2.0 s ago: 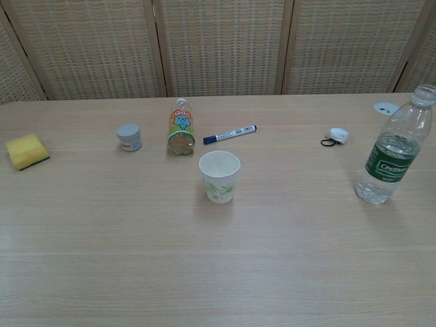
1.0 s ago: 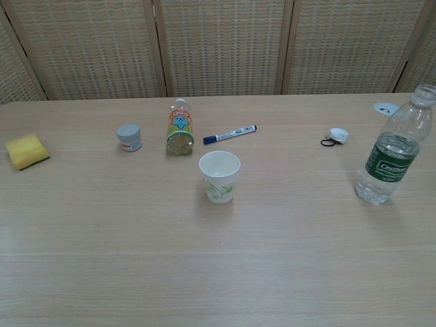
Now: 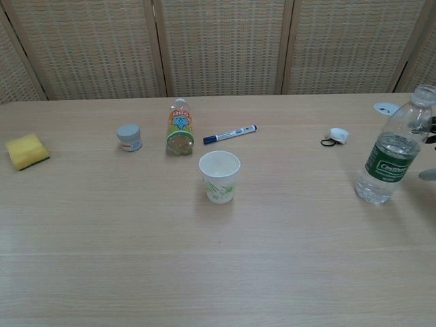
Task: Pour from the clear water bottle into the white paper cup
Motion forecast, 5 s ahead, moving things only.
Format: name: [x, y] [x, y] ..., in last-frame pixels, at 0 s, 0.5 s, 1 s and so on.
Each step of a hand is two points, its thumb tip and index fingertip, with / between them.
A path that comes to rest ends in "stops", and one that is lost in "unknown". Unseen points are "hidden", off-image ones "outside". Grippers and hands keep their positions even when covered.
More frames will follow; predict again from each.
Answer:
clear water bottle with green label: [395, 149] [389, 147] [384, 146] [375, 130] [350, 121] [331, 124] [315, 128] [301, 134] [303, 134] [306, 129] [305, 128]
right robot hand: [420, 176]/[410, 125] [380, 166]/[377, 120] [360, 161]/[358, 135] [349, 143]/[347, 129] [329, 141]/[329, 120] [315, 146]/[312, 117] [303, 151]/[298, 118] [297, 156]/[290, 123] [302, 156]/[293, 122] [309, 151]/[298, 118] [311, 151]/[298, 117]

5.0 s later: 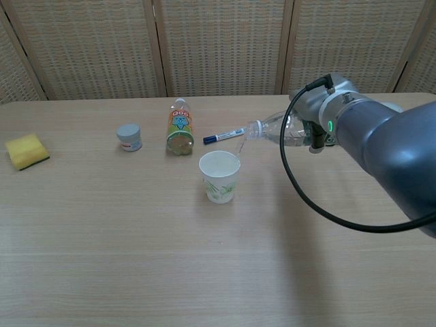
clear water bottle with green label: [305, 128] [305, 127] [307, 125] [297, 120] [300, 116] [310, 112] [310, 124] [312, 132] [314, 139] stops
right robot hand: [311, 151]/[298, 117] [313, 149]/[299, 115] [314, 149]/[300, 114] [287, 140]/[285, 109] [278, 134]/[281, 112] [283, 123]/[286, 111] [284, 132]/[287, 121] [287, 139]/[290, 128] [290, 146]/[293, 132] [299, 151]/[308, 121] [346, 162]/[337, 108]

